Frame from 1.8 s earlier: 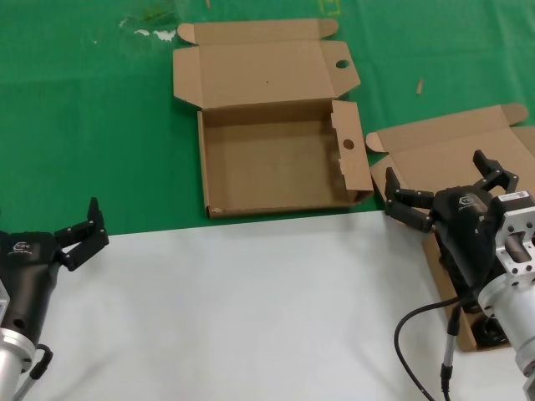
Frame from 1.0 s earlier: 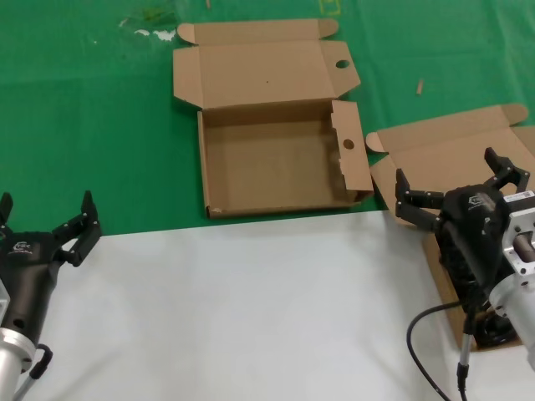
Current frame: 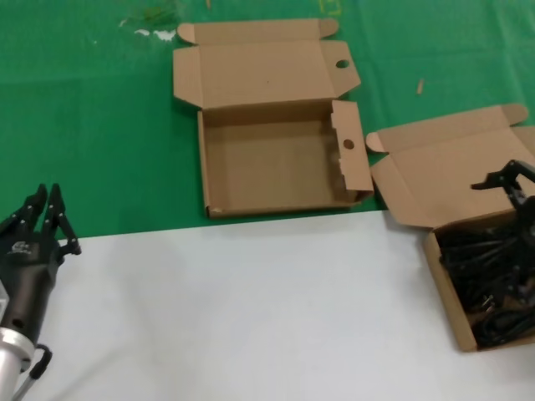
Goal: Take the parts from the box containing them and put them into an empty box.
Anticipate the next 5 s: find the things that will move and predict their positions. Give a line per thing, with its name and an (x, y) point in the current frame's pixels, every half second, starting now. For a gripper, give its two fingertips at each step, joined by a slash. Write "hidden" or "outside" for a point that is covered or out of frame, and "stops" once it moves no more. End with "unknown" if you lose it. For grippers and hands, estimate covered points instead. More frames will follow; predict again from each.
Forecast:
bundled black power cord: (499, 253) (499, 253) (499, 251) (498, 249) (497, 246) (451, 202) (350, 159) (293, 150) (275, 166) (273, 170) (273, 170)
robot's right gripper: (483, 284)/(478, 193) (518, 278)/(490, 199) (512, 268)/(489, 207) (512, 278)/(499, 242) (507, 256)/(503, 245) (491, 226)/(487, 214) (350, 160)/(348, 148) (292, 155)/(291, 145) (280, 168)/(278, 152) (275, 176)/(278, 128) (263, 190)/(277, 111)

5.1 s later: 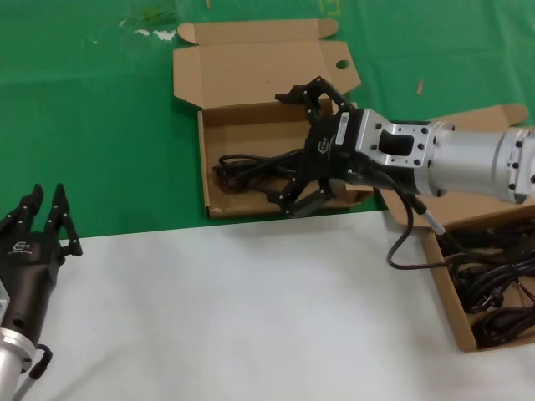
robot's left gripper: (40, 187)/(55, 186) (28, 189)/(66, 188) (8, 194)/(81, 193) outside/(89, 198) stops
robot's right gripper: (258, 189)/(277, 106) (248, 173)/(291, 88) (268, 154)/(332, 85) (315, 148)/(392, 102) (378, 165)/(463, 144) (394, 172)/(479, 156) stops

